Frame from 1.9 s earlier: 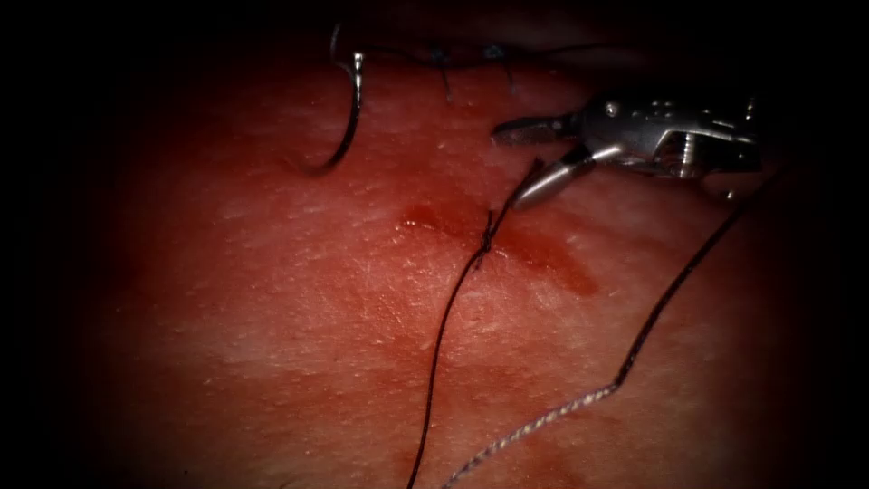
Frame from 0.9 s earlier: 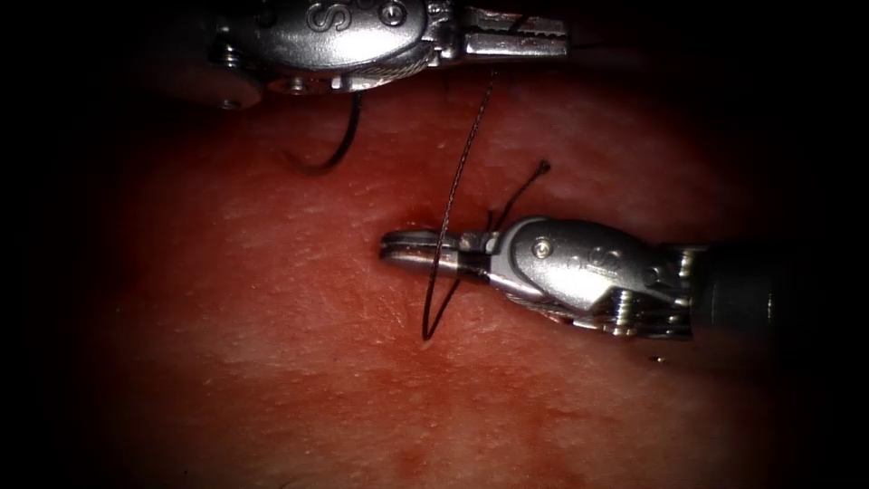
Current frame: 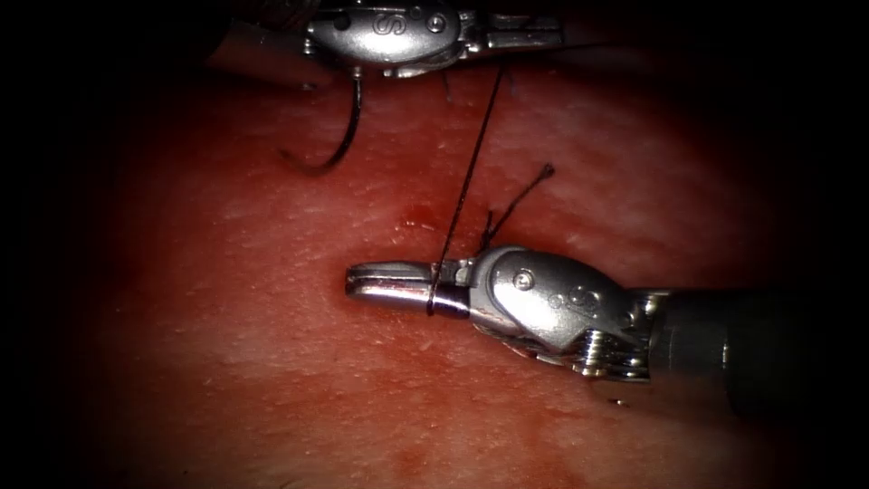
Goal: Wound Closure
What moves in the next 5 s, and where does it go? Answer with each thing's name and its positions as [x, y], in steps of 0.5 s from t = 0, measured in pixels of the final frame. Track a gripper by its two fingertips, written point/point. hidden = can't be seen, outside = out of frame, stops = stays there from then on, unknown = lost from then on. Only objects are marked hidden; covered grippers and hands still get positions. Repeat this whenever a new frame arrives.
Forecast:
curved suture needle: [342, 139] [339, 144] [316, 184] [284, 194] stops
black suture thread: [459, 209] [484, 191] [490, 209] [510, 287] [461, 276] [412, 265] [379, 257] [377, 260] [394, 265] [437, 252] [434, 227]
left gripper: [559, 23]/[562, 41] [483, 81]/[484, 97] [439, 179]/[440, 195] [450, 273]/[452, 292] [395, 261]/[397, 281] [341, 249]/[343, 271] [308, 244]/[310, 267] [312, 271]/[315, 294] [339, 296]/[342, 319] [436, 249]/[438, 275] [520, 128]/[522, 150]
right gripper: [348, 274]/[348, 289] [424, 232]/[422, 247] [469, 185]/[463, 198] [511, 173]/[499, 188] [523, 201]/[506, 235] [536, 229]/[513, 281] [547, 241]/[528, 288] [530, 206]/[527, 216] [523, 147]/[511, 168] [623, 106]/[592, 160] [496, 182]/[479, 216]

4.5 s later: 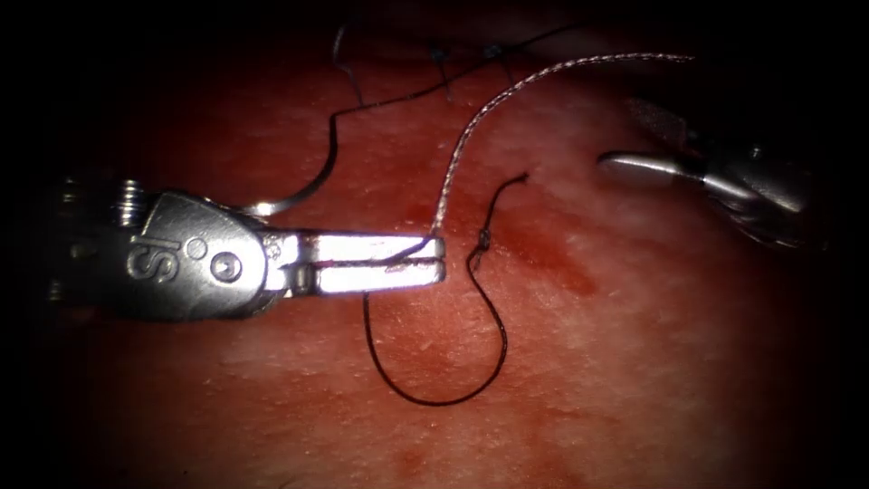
black suture thread: [440, 251] [434, 225] [432, 203] [448, 199] [464, 195] [466, 198] [460, 205] [453, 213] [449, 215] [447, 215] [441, 212]
left gripper: [443, 246]/[444, 272] [526, 120]/[528, 141] [584, 29]/[587, 46] [546, 79]/[548, 96] [508, 128]/[510, 145] [485, 171]/[487, 188] [472, 209]/[475, 227] [459, 246]/[463, 267] [453, 255]/[457, 274] [452, 257]/[456, 276] [445, 260]/[449, 279]
right gripper: [630, 103]/[597, 159] [487, 188]/[471, 220] [374, 252]/[371, 266] [384, 236]/[381, 251] [394, 220]/[390, 237] [427, 205]/[414, 221] [475, 192]/[447, 205] [523, 178]/[480, 188] [522, 195]/[491, 196] [496, 191]/[480, 193] [492, 203]/[481, 208]

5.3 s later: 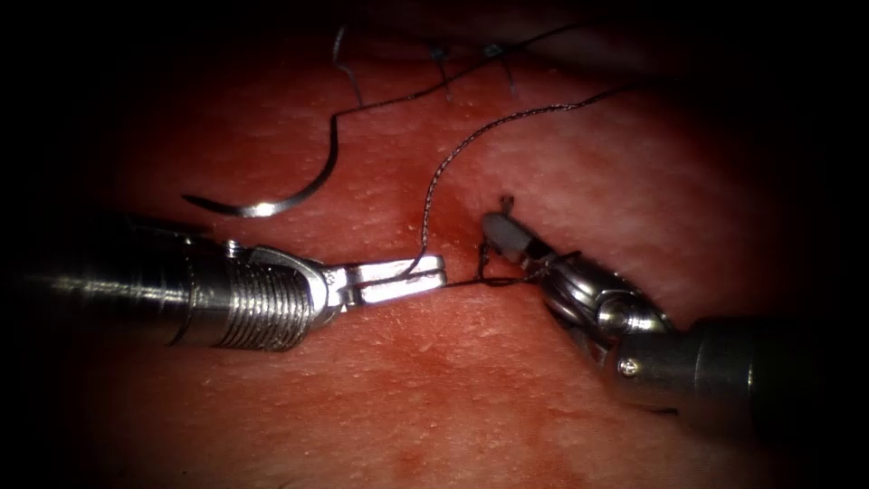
black suture thread: [437, 211] [443, 174] [450, 137] [459, 120] [472, 133] [478, 135] [486, 140] [468, 160] [456, 166] [474, 166] [483, 165]
right gripper: [493, 213]/[483, 220] [486, 214]/[476, 222] [479, 215]/[469, 224] [471, 226]/[461, 236] [459, 251]/[451, 262] [461, 263]/[453, 277] [464, 270]/[456, 284] [519, 249]/[460, 312] [531, 223]/[478, 304] [513, 201]/[465, 267] [490, 184]/[445, 242]

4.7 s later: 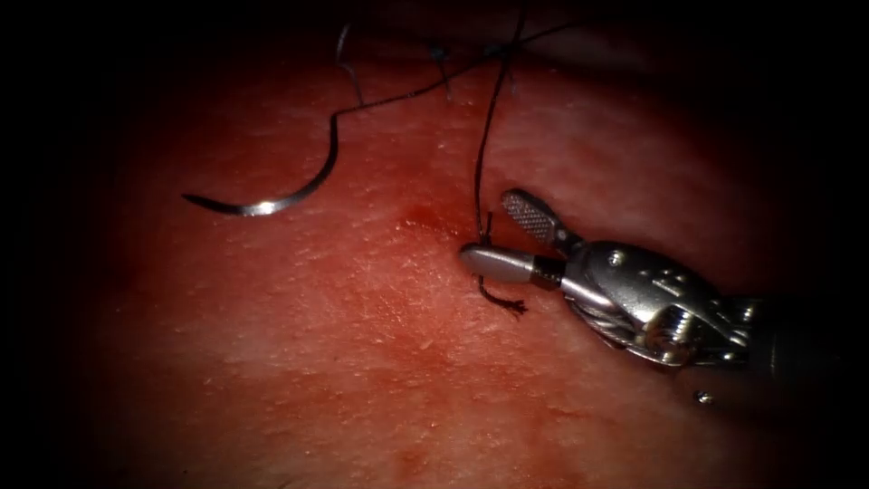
black suture thread: [481, 166] [485, 165] [489, 164] [493, 163] [492, 163] [485, 162] [477, 161] [457, 165] [386, 187] [316, 209] [280, 147]
left gripper: outside outside outside outside outside outside outside [540, 77]/[537, 125] [408, 131]/[364, 291] [276, 185]/[191, 456] [250, 201]/[210, 411]
right gripper: [505, 193]/[460, 253] [480, 178]/[434, 236] [455, 164]/[408, 219] [434, 151]/[386, 204] [430, 144]/[381, 199] [493, 150]/[448, 205] [574, 159]/[533, 213] [638, 167]/[601, 222] [635, 176]/[599, 234] [633, 184]/[596, 245] [630, 190]/[593, 250]

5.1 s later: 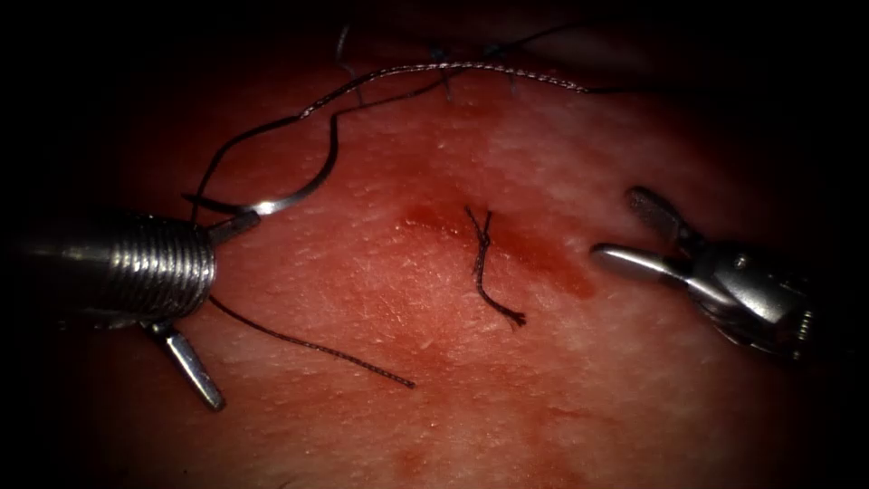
black suture thread: [272, 136] [278, 217] stops
left gripper: [257, 219]/[220, 405] [236, 240]/[186, 416] [384, 239]/[371, 370] [519, 255]/[531, 338] [538, 293]/[545, 342] [540, 300]/[546, 352] [532, 307]/[534, 319] [513, 294]/[514, 307] [497, 284]/[498, 297] stops
right gripper: [629, 192]/[592, 251] [625, 196]/[588, 257] [634, 205]/[599, 268] [641, 213]/[608, 277] [638, 212]/[607, 277] [631, 212]/[600, 277] [627, 212]/[595, 277] [552, 211]/[528, 285] [484, 213]/[469, 290] [446, 223]/[436, 278] [408, 233]/[404, 267]

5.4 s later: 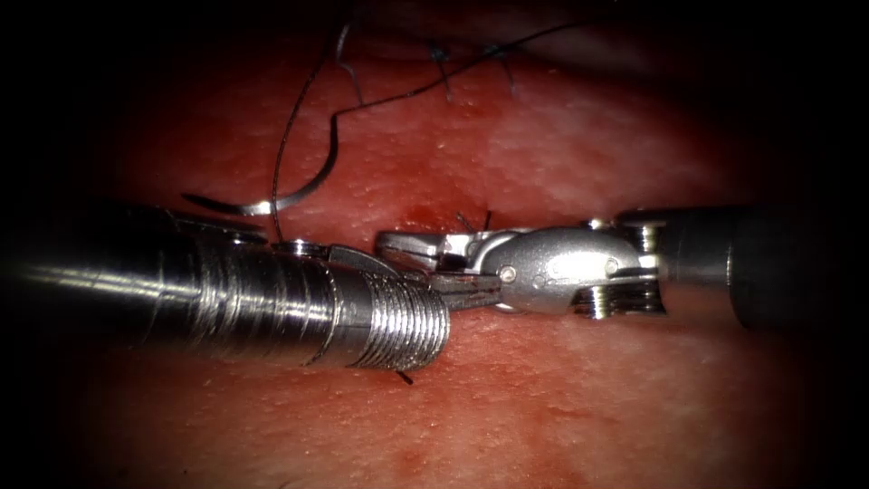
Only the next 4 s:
left gripper: [497, 284]/[498, 296] [454, 332]/[455, 349] [369, 326]/[371, 356] [255, 283]/[260, 334] [141, 240]/[149, 312] [133, 227]/[144, 321] [164, 213]/[178, 327] [319, 210]/[333, 319] [405, 223]/[411, 316]
right gripper: [377, 242]/[377, 258] [429, 205]/[410, 272] [480, 185]/[452, 272] [530, 177]/[499, 263] [580, 168]/[546, 254] [582, 168]/[547, 253] [578, 171]/[543, 258] [572, 192]/[546, 286] [592, 209]/[576, 306]

